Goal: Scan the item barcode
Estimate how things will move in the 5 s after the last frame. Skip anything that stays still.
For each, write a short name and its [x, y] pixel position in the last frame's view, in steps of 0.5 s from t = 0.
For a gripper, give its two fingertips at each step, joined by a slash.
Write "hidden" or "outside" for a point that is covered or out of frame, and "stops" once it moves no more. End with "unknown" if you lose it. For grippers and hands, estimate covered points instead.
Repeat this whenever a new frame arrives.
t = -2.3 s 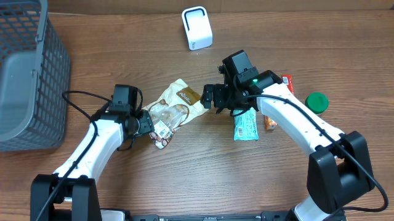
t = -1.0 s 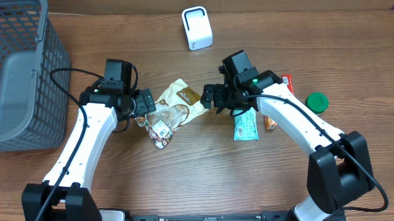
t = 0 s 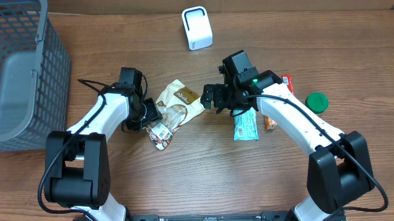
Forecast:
cream and brown snack pouch: [172, 113] [175, 115] [184, 115] [191, 115] [194, 114] [193, 114] [189, 115] [188, 115] [182, 114] [179, 111] [184, 112]
robot's left gripper: [148, 123]/[159, 119] [149, 123]/[152, 121] [154, 110]/[155, 110] [146, 112]/[157, 107] [158, 123]/[175, 117] [156, 125]/[173, 118] [158, 124]/[173, 118] [165, 123]/[170, 121] [156, 122]/[158, 121] [151, 115]/[153, 113] [146, 112]/[154, 108]
robot's right gripper: [202, 102]/[228, 103] [202, 102]/[228, 103] [202, 103]/[228, 104] [208, 97]/[231, 99] [207, 99]/[230, 98] [206, 102]/[229, 101] [192, 117]/[214, 113] [192, 118]/[214, 114] [197, 108]/[219, 106] [195, 106]/[217, 104] [193, 105]/[215, 102]

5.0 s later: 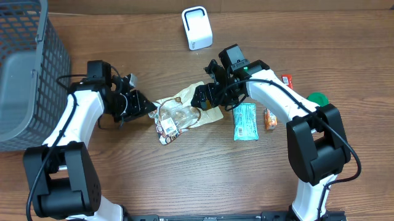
cream and brown snack pouch: [184, 112] [185, 112] [188, 112] [187, 113] [174, 114] [170, 114] [166, 114] [166, 114] [165, 114] [165, 112] [165, 110]
robot's left gripper: [146, 112]/[154, 108] [154, 116]/[172, 110] [162, 116]/[174, 113] [161, 120]/[169, 118] [149, 121]/[158, 117] [149, 121]/[158, 117] [149, 121]/[157, 117] [149, 120]/[157, 117] [148, 119]/[158, 115] [129, 99]/[142, 94] [103, 105]/[129, 96]
robot's right gripper: [193, 105]/[215, 102] [193, 105]/[215, 102] [192, 103]/[213, 100] [192, 109]/[212, 106] [175, 118]/[196, 114] [174, 116]/[193, 115] [170, 118]/[178, 118] [175, 118]/[181, 118] [176, 118]/[180, 118] [178, 121]/[181, 120] [179, 120]/[183, 119]

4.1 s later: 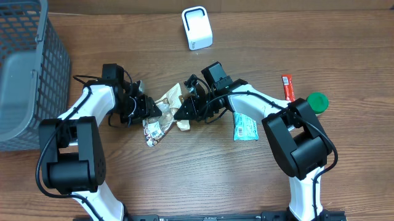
cream and brown snack pouch: [164, 114] [165, 111] [165, 109] [166, 107] [165, 106] [156, 66] hidden hidden hidden hidden [176, 1]
robot's left gripper: [147, 118]/[159, 114] [125, 98]/[139, 92] [101, 106]/[127, 97] [100, 92]/[127, 87] [107, 83]/[133, 84] stops
robot's right gripper: [177, 118]/[180, 118] [178, 121]/[181, 120] [180, 118]/[184, 117] [183, 111]/[187, 110] [183, 111]/[187, 109] [178, 77]/[183, 76] [182, 33]/[187, 28] [191, 12]/[196, 7] outside [198, 6]/[202, 1] [198, 15]/[202, 10]

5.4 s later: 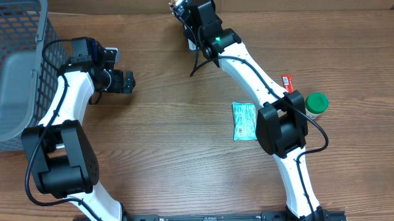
cream and brown snack pouch: [177, 1] [179, 2] [187, 6] [191, 76] [192, 108] [190, 115] [190, 117] [188, 121] [178, 141] stops
robot's right gripper: [196, 22]/[200, 17] [194, 22]/[198, 18] [208, 15]/[214, 12] [210, 94]/[215, 92] [207, 109]/[211, 107] [199, 109]/[217, 100] [194, 109]/[208, 101] [176, 130]/[192, 121] [164, 152]/[181, 142] [202, 123]/[228, 118] [224, 127]/[249, 124]

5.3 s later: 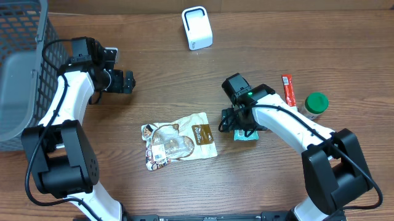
teal packet: [245, 122] [245, 122] [236, 121] [228, 119] [227, 118] [227, 118] [227, 118] [225, 117] [219, 113] stops
robot's right gripper: [228, 127]/[253, 125] [230, 119]/[258, 117] [218, 124]/[244, 124] [210, 127]/[235, 126] [222, 106]/[248, 108] [223, 110]/[247, 112] [224, 119]/[245, 122] [215, 128]/[230, 132] [197, 122]/[211, 125] [219, 103]/[238, 105] [223, 111]/[243, 112]

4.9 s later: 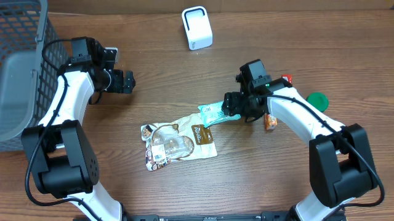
teal packet: [219, 113] [219, 113] [219, 112] [220, 112] [218, 104] [215, 69] [213, 31] [211, 20] [208, 10] [205, 11] [199, 16]
robot's right gripper: [223, 110]/[242, 111] [225, 115]/[242, 116] [227, 114]/[239, 115] [229, 115]/[233, 115] [229, 109]/[229, 109] [228, 63]/[228, 63] [230, 35]/[230, 35] [226, 17]/[226, 17] [213, 10]/[213, 10] [207, 13]/[207, 13] [201, 18]/[201, 18]

